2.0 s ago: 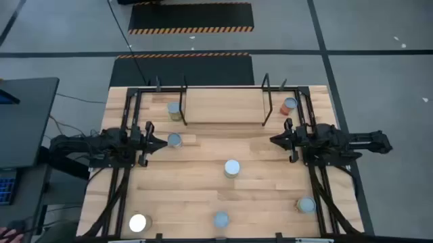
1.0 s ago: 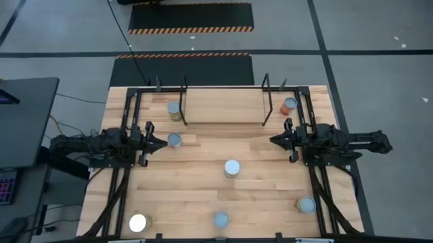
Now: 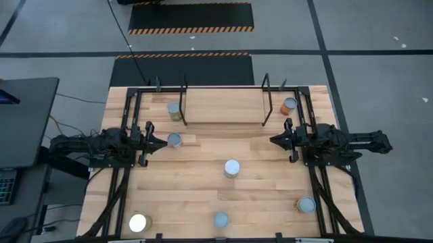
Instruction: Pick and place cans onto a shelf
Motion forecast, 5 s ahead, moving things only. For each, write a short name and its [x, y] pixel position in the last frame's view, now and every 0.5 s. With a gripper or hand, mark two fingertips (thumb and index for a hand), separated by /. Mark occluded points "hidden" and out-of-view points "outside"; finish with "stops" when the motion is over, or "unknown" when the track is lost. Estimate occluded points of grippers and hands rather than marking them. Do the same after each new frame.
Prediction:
green-labelled can: [232, 169] [232, 169] [232, 169] [232, 169] hidden [232, 169] [230, 167] [226, 151] [221, 112] [222, 111] [222, 109]
robot's left gripper: [168, 143]/[167, 145] [168, 143]/[167, 145] [168, 143]/[167, 145] [168, 143]/[167, 145] [168, 143]/[167, 145] [168, 143]/[167, 145] [168, 143]/[167, 145] [166, 137]/[166, 139] [157, 116]/[157, 117] [165, 93]/[166, 94] [165, 90]/[170, 96]
robot's right gripper: [270, 140]/[270, 138] [278, 123]/[278, 122] [252, 134]/[252, 133] [232, 165]/[231, 155] [232, 183]/[228, 164] [233, 175]/[229, 157] [233, 175]/[229, 158] [225, 159]/[221, 145] [224, 115]/[223, 102] [225, 115]/[221, 103] [226, 111]/[223, 96]

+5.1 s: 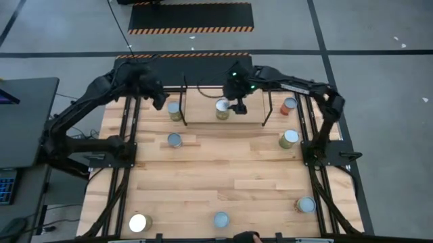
green-labelled can: [175, 111] [175, 111] [175, 111] [175, 111] [175, 111] [175, 111] [175, 111] [175, 111] [176, 112] [171, 109] [162, 103]
robot's left gripper: [164, 87]/[171, 95] [167, 94]/[171, 106] [170, 100]/[172, 112] [171, 100]/[173, 112] [171, 102]/[173, 113] [166, 105]/[171, 115] [168, 107]/[170, 112] [171, 102]/[175, 115] [175, 102]/[178, 115] [168, 105]/[171, 116] [159, 91]/[165, 103]
robot's right gripper: [228, 108]/[225, 92] [240, 101]/[242, 82] [241, 101]/[244, 82] [241, 98]/[245, 79] [242, 99]/[245, 80] [245, 103]/[248, 84] [243, 97]/[246, 79] [244, 93]/[248, 75] stops

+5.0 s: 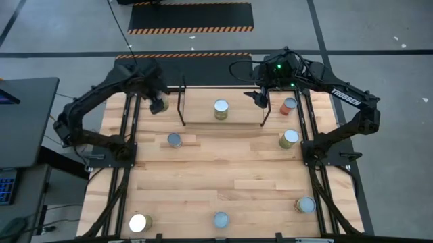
green-labelled can: [162, 103] [191, 83] [215, 82] [221, 93] [220, 93] [220, 93] [219, 94] [219, 94] [221, 93] stops
hand on the left: outside outside [190, 238]/[187, 223] [198, 236]/[200, 221] [199, 235]/[202, 218] [196, 234]/[199, 216] [186, 236]/[188, 219] [179, 238]/[184, 223] [183, 239]/[188, 226] [181, 239]/[185, 227] outside
robot's left gripper: [159, 91]/[165, 103] [186, 69]/[193, 83] [212, 71]/[217, 84] [219, 83]/[222, 95] [219, 84]/[223, 95] [220, 82]/[223, 95] [215, 77]/[219, 90] [203, 84]/[206, 94] [211, 86]/[215, 93] [202, 81]/[206, 89] [206, 76]/[210, 83]
robot's right gripper: [244, 94]/[248, 76] [246, 103]/[250, 86] [247, 111]/[252, 95] [246, 110]/[252, 95] [245, 112]/[251, 97] [243, 111]/[249, 96] [241, 108]/[247, 94] [240, 107]/[246, 93] [240, 107]/[246, 92] [252, 105]/[262, 93] [265, 121]/[276, 114]

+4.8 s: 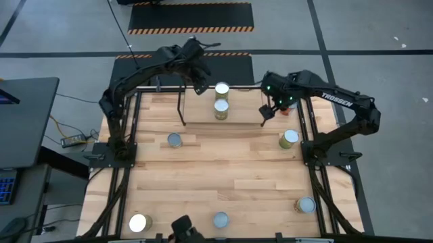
green-labelled can: [289, 139] [289, 139] [289, 139] [289, 139] [289, 139] [289, 139] [286, 141] [268, 138] [235, 127] [238, 108] [247, 106]
robot's left gripper: [201, 77]/[206, 84] [207, 79]/[210, 84] [209, 101]/[210, 106] [192, 126]/[193, 132] [185, 152]/[186, 159] [186, 156]/[188, 163] [189, 148]/[191, 155] [178, 128]/[180, 135] [166, 111]/[168, 118] [162, 109]/[165, 115] [162, 105]/[164, 111]
robot's right gripper: [265, 116]/[278, 109] [263, 123]/[269, 120] [261, 118]/[265, 115] [267, 137]/[271, 134] [281, 136]/[293, 127] [282, 138]/[295, 129] [281, 140]/[293, 134] [267, 142]/[278, 136] [231, 129]/[242, 120] [235, 106]/[246, 97] [244, 108]/[255, 99]

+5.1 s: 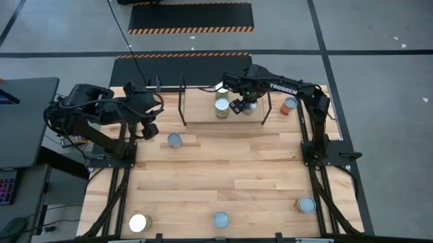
robot's left gripper: [161, 104]/[164, 111] [161, 102]/[164, 108] [162, 109]/[166, 119] [150, 166]/[151, 185] [120, 208]/[131, 223] [130, 219]/[143, 232] [123, 228]/[135, 241] [128, 226]/[134, 239] [126, 224]/[134, 238] [124, 225]/[136, 242] [127, 222]/[139, 238]
robot's right gripper: [243, 108]/[254, 99] [239, 109]/[251, 102] [237, 98]/[251, 91] [239, 99]/[253, 90] [239, 113]/[250, 100] [246, 127]/[254, 111] [251, 135]/[258, 118] [248, 132]/[256, 115] stops

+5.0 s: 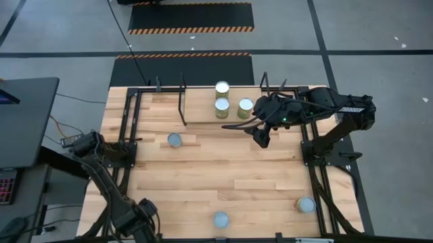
green-labelled can: hidden hidden [165, 212] [216, 156] [219, 154] [221, 151] [223, 149] [223, 149] [223, 149] hidden hidden
robot's left gripper: [127, 222]/[139, 238] [131, 219]/[140, 235] [157, 199]/[163, 214] [208, 150]/[212, 163] [207, 145]/[209, 159] [210, 145]/[213, 159] [207, 145]/[212, 159] [185, 140]/[190, 157] [159, 108]/[170, 122] [151, 105]/[162, 118] [153, 97]/[165, 110]
robot's right gripper: [245, 131]/[253, 115] [245, 133]/[252, 116] [249, 134]/[256, 117] [261, 163]/[264, 144] [262, 157]/[267, 139] [259, 163]/[262, 145] [257, 166]/[255, 145] [238, 174]/[236, 152] [216, 152]/[223, 135] [215, 153]/[226, 138] [217, 149]/[229, 136]

